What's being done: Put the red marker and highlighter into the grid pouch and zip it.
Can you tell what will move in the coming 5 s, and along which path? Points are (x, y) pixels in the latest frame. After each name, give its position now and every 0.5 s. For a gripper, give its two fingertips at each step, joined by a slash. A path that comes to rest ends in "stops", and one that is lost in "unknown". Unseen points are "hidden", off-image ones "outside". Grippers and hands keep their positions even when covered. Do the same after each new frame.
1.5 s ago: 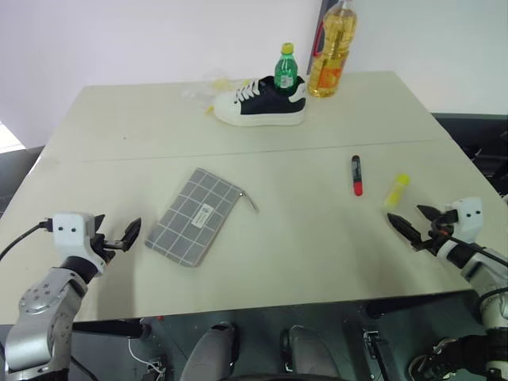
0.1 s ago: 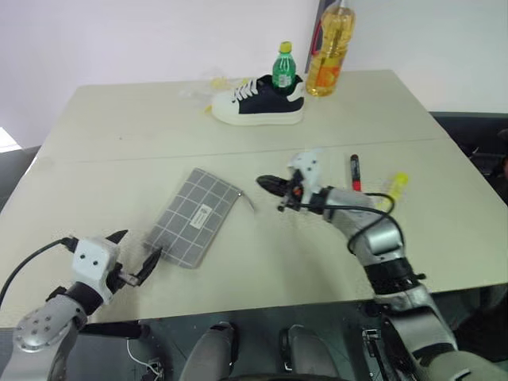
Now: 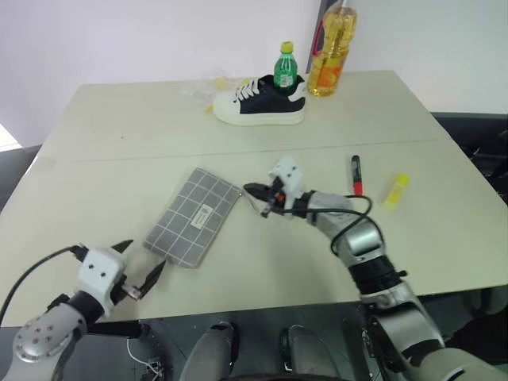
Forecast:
grey grid zipper pouch: (194, 217) (194, 214) (194, 212) (191, 212) (190, 221) (190, 222) (189, 219) (186, 214) (196, 208) (215, 199) (234, 191)
left gripper: (133, 240)/(166, 260) (152, 232)/(177, 255) (172, 224)/(188, 249) (175, 228)/(187, 246) (170, 242)/(186, 273) (183, 233)/(194, 269) (185, 229)/(192, 258) (178, 235)/(178, 243) (183, 231)/(183, 235) (194, 223)/(197, 227) (206, 214)/(211, 218)
right gripper: (243, 187)/(246, 185) (232, 199)/(235, 195) (221, 210)/(224, 206) (217, 213)/(220, 209) (216, 213)/(219, 209) (216, 214)/(219, 210) (216, 214)/(219, 210) (215, 214)/(218, 210) (228, 206)/(231, 202) (250, 192)/(252, 189) (272, 179)/(274, 176)

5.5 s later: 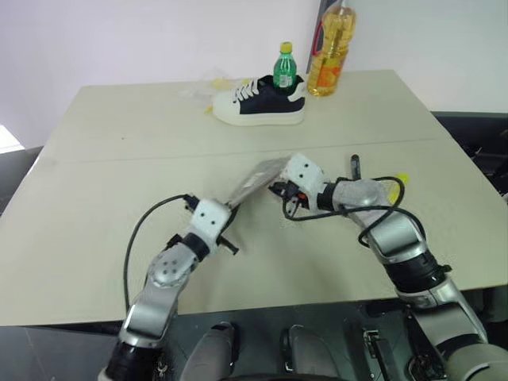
grey grid zipper pouch: (258, 179) (272, 169) (272, 171) (273, 171) (271, 169) (269, 169) (268, 168) (271, 171) (272, 174) (272, 171) (276, 176)
red-capped black marker: (356, 175) (356, 175) (356, 175) (357, 171) (360, 148) (322, 171) (317, 172) (318, 166) (318, 171) (314, 176) (314, 178)
left gripper: (234, 202)/(240, 205) (252, 189)/(257, 192) (242, 194)/(247, 198) (239, 194)/(244, 197) (236, 191)/(240, 194) (233, 193)/(238, 196) (234, 194)/(239, 197) (236, 194)/(240, 198) (236, 194)/(240, 198) (237, 195)/(241, 198) (239, 197)/(244, 200)
right gripper: (268, 187)/(271, 185) (257, 207)/(260, 204) (304, 188)/(319, 166) (345, 180)/(358, 172) (360, 160)/(366, 153) (328, 179)/(332, 170) (322, 179)/(326, 171) (324, 174)/(328, 164) (324, 179)/(328, 170) (320, 183)/(324, 174) (321, 185)/(325, 176)

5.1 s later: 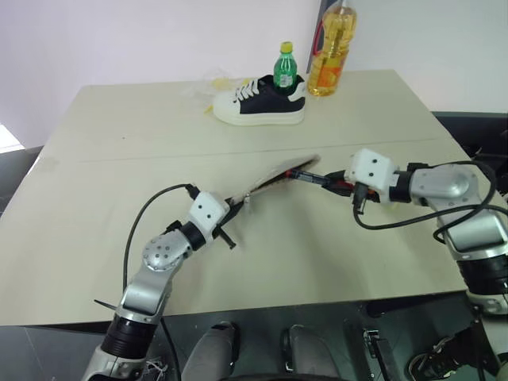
grey grid zipper pouch: (276, 177) (287, 198) (296, 193) (306, 187) (306, 183) (296, 180) (297, 183) (303, 193) (295, 178) (284, 151) (283, 151)
red-capped black marker: (314, 179) (287, 206) hidden hidden hidden hidden hidden hidden hidden hidden hidden
yellow highlighter: (396, 191) (396, 191) (396, 191) (400, 194) (402, 193) (365, 181) (340, 182) (327, 194) hidden hidden hidden
left gripper: (240, 198)/(245, 201) (252, 206)/(254, 212) (256, 206)/(259, 212) (268, 201)/(271, 205) (268, 198)/(271, 202) (258, 195)/(262, 199) (259, 197)/(263, 201) (266, 204)/(269, 209) (266, 192)/(268, 197) (262, 172)/(265, 177) (260, 171)/(263, 176)
right gripper: (321, 186)/(325, 176) (289, 206)/(291, 198) (311, 192)/(315, 158) (379, 190)/(405, 174) (392, 194)/(409, 189) (360, 187)/(370, 176) (338, 190)/(343, 175) (321, 201)/(323, 185) (305, 198)/(312, 175) (295, 186)/(310, 156) (280, 184)/(291, 166)

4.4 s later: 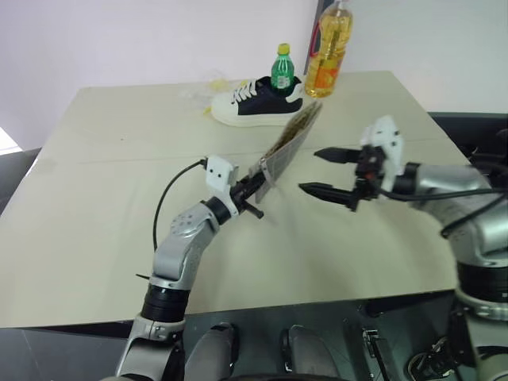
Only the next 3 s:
grey grid zipper pouch: (284, 151) (283, 151) (282, 151) (281, 153) (274, 169) (274, 188) (270, 206)
left gripper: (262, 172)/(265, 177) (260, 171)/(263, 176) (258, 170)/(261, 175) (257, 171)/(260, 175) (250, 182)/(254, 188) (244, 196)/(257, 212) (237, 214)/(253, 235)
right gripper: (298, 186)/(314, 154) (283, 185)/(295, 164) (268, 183)/(276, 174) (274, 178)/(279, 172) (306, 160)/(310, 154) (323, 190)/(333, 169) (337, 211)/(350, 182)

